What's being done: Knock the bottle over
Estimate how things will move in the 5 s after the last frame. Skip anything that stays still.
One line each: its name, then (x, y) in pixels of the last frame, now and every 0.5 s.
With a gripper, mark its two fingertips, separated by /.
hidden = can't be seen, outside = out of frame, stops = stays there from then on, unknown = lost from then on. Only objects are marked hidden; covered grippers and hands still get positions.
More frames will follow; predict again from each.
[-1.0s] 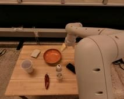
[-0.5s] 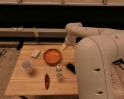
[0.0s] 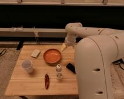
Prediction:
small clear bottle with white label: (59, 72) (59, 72) (59, 72) (59, 72) (59, 72) (59, 72) (59, 72) (59, 72) (59, 72) (61, 69) (63, 67)
robot's right gripper: (62, 51)/(73, 48) (62, 51)/(73, 48) (62, 51)/(73, 48) (62, 51)/(73, 48) (63, 53)/(74, 49) (61, 59)/(72, 55) (58, 66)/(70, 61) (56, 70)/(68, 63) (56, 70)/(67, 62) (59, 62)/(69, 55) (59, 59)/(69, 52)

